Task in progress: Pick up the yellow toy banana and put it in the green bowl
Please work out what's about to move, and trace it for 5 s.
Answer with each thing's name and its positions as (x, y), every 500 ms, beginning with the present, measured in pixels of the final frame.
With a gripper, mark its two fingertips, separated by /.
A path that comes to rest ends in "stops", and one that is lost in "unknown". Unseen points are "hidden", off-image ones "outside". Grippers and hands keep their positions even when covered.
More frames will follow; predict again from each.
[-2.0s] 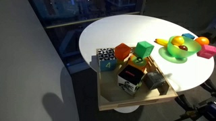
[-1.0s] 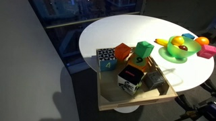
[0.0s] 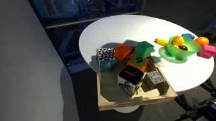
gripper: outside (198, 6)/(185, 9) (188, 12)/(175, 15) (186, 14)/(174, 18) (185, 17)/(173, 20) (179, 25)/(168, 29) (176, 33)/(167, 37) (175, 37)/(167, 41) (175, 39)/(167, 43) (174, 41)/(168, 44) (171, 42)/(168, 44)

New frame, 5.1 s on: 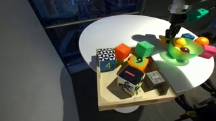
yellow toy banana: (170, 42) (170, 37) (171, 30) (176, 27) (180, 32) (178, 38) (177, 40) (178, 42) (179, 43) stops
gripper: (171, 41)/(168, 43) (170, 36)/(167, 38) (170, 27)/(167, 29) (174, 25)/(171, 27) (179, 30)/(176, 32) (177, 37)/(175, 40) (176, 39)/(175, 41) (177, 41)/(176, 43) (179, 40)/(177, 43) (182, 37)/(178, 42) (192, 32)/(184, 37)

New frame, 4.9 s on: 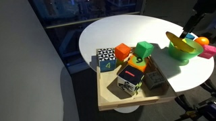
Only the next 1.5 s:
gripper: (188, 33)/(182, 38) (201, 29)/(191, 34) (215, 23)/(204, 28) outside/(209, 19)

